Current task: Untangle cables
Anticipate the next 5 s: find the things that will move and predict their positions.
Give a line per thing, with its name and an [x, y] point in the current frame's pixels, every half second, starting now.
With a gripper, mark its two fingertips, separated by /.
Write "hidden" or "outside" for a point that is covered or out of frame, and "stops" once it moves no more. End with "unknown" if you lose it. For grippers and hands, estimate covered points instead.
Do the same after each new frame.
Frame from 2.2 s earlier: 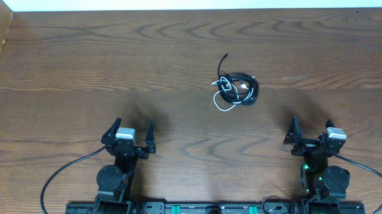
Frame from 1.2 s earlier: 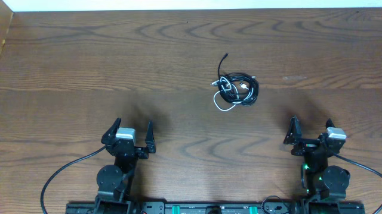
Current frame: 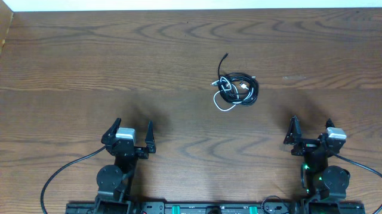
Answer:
robot's left gripper: [121, 120]/[150, 123] [121, 120]/[150, 123] [121, 120]/[150, 123] [121, 120]/[150, 123] [122, 120]/[151, 123] [147, 124]/[171, 134] [152, 117]/[176, 122] [177, 112]/[201, 124] [169, 113]/[195, 120] [146, 118]/[174, 112] [144, 123]/[172, 116]
robot's right gripper: [293, 117]/[325, 120] [293, 117]/[325, 120] [293, 117]/[325, 120] [293, 117]/[325, 120] [293, 117]/[325, 120] [293, 117]/[325, 120] [293, 117]/[325, 120] [293, 117]/[325, 120] [293, 117]/[325, 120] [277, 121]/[285, 124] [275, 119]/[288, 127]

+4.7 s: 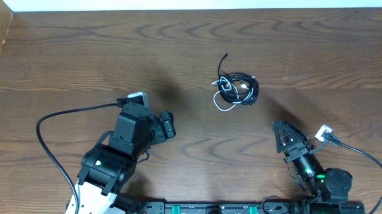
black cable: [238, 87] [238, 87] [238, 87] [238, 87] [236, 88] [231, 85] [230, 103] [231, 108] [232, 109] [235, 107] [238, 106]
white cable: [230, 93] [230, 93] [230, 93] [230, 93] [229, 94] [225, 94] [225, 115] [224, 120] [225, 121] [228, 118] [232, 118]
robot's left gripper: [144, 123]/[172, 116] [144, 123]/[172, 116] [144, 123]/[172, 116] [144, 123]/[172, 116] [144, 123]/[172, 116] [144, 123]/[172, 116] [144, 123]/[172, 116] [144, 123]/[172, 116] [152, 116]/[177, 107] [186, 127]/[199, 111] [223, 117]/[231, 107]
robot's right gripper: [274, 123]/[281, 125] [276, 107]/[293, 118] [253, 91]/[273, 100] [245, 86]/[259, 92] [251, 92]/[251, 92] [239, 83]/[239, 83] [246, 101]/[246, 101] [245, 109]/[245, 109] [245, 108]/[245, 108] [249, 101]/[249, 101] [249, 103]/[249, 103]

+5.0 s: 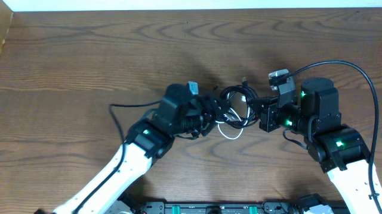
black cable: [238, 106] [240, 106] [232, 112] [209, 121] [223, 113] [233, 108] [230, 107] [240, 102] [248, 113] [247, 117] [245, 117]
white cable: [232, 118] [235, 118] [224, 127] [201, 125] [219, 110] [233, 104] [232, 103] [238, 99] [240, 110] [238, 116] [234, 117]
robot's left gripper: [223, 117]/[231, 107] [229, 123]/[229, 122] [194, 137]/[196, 137] [191, 117]/[192, 116] [234, 89]/[235, 90] [239, 93]/[240, 94] [241, 92]/[241, 92] [241, 107]/[241, 107] [237, 108]/[237, 108] [215, 101]/[232, 100] [198, 96]/[216, 98]
robot's right gripper: [249, 103]/[249, 103] [251, 102]/[251, 102] [267, 92]/[267, 92] [273, 103]/[275, 103] [266, 111]/[279, 115] [257, 103]/[269, 109] [241, 102]/[244, 103] [253, 95]/[253, 95] [257, 118]/[257, 118] [252, 125]/[252, 125] [252, 123]/[252, 123]

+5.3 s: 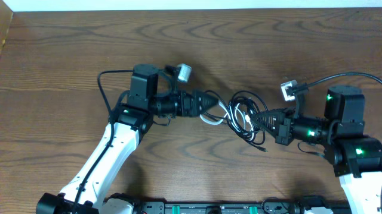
black cable: [244, 117] [241, 125] [234, 139] [233, 139] [233, 139] [234, 138] [233, 128] [232, 118] [227, 113] [227, 112] [231, 114]
white cable: [231, 117] [229, 127] [219, 142] [218, 143] [219, 143] [221, 141] [222, 132] [222, 123] [219, 116] [221, 116] [226, 120]
robot's left gripper: [204, 101]/[218, 102] [215, 107]/[220, 125] [202, 90]/[211, 110] [207, 97]/[206, 120] [223, 111]/[217, 137] [231, 126]/[226, 142] [229, 132]/[229, 134] [224, 107]/[225, 107] [211, 103]/[212, 103] [218, 105]/[219, 106] [220, 108]/[221, 107]
robot's right gripper: [252, 117]/[252, 117] [248, 125]/[248, 125] [247, 139]/[247, 139] [246, 138]/[246, 138] [245, 138]/[245, 138] [244, 138]/[244, 138] [244, 139]/[244, 139] [248, 130]/[256, 126] [249, 126]/[258, 123] [258, 121]/[266, 120] [245, 125]/[254, 120]

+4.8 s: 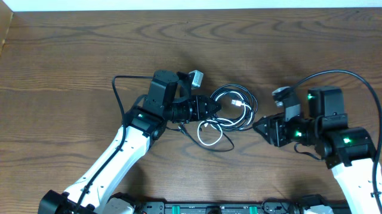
black cable: [230, 112] [232, 118] [233, 122] [223, 114] [219, 102] [227, 107] [231, 108] [234, 112] [234, 112] [232, 108] [230, 105]
white cable: [226, 118] [226, 124] [226, 125] [218, 121] [220, 106] [226, 112] [230, 114] [232, 118] [231, 118] [229, 114] [227, 111]
robot's left gripper: [219, 107]/[220, 107] [224, 112]/[225, 112] [226, 112]/[227, 112] [209, 106]/[210, 106] [206, 93]/[207, 92] [218, 103]/[219, 102] [225, 101]/[226, 101] [230, 107]/[231, 107] [230, 107]/[230, 107] [225, 99]/[226, 99] [225, 98]/[226, 98]
robot's right gripper: [252, 126]/[261, 123] [244, 116]/[255, 110] [246, 118]/[246, 118] [246, 128]/[246, 128] [255, 134]/[260, 133] [250, 119]/[258, 117] [250, 116]/[256, 117] [256, 112]/[274, 117] [282, 105]/[309, 118] [263, 114]/[280, 118] [251, 116]/[258, 116]

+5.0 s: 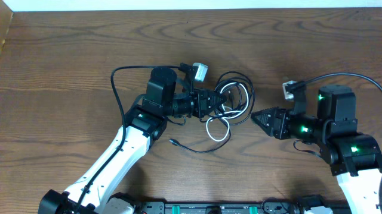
black cable: [230, 105] [233, 107] [236, 109] [238, 113] [238, 118] [239, 121] [238, 123] [237, 121] [235, 115] [236, 117] [239, 118]
white cable: [227, 111] [230, 113] [233, 116] [234, 119] [230, 124] [233, 129] [237, 132] [243, 129] [245, 121] [245, 124] [247, 126]
robot's left gripper: [225, 98]/[226, 98] [230, 102]/[231, 103] [233, 105]/[234, 105] [235, 106]/[236, 107] [232, 108]/[235, 109] [212, 104]/[231, 107] [198, 110]/[220, 108] [207, 116]/[227, 124] [199, 113]/[219, 123] [198, 102]/[216, 106] [205, 108]/[221, 109]
robot's right gripper: [251, 116]/[258, 116] [245, 110]/[250, 111] [247, 108]/[255, 110] [246, 108]/[252, 110] [243, 114]/[243, 114] [243, 122]/[243, 122] [241, 111]/[241, 111] [242, 108]/[242, 108] [246, 105]/[246, 105] stops

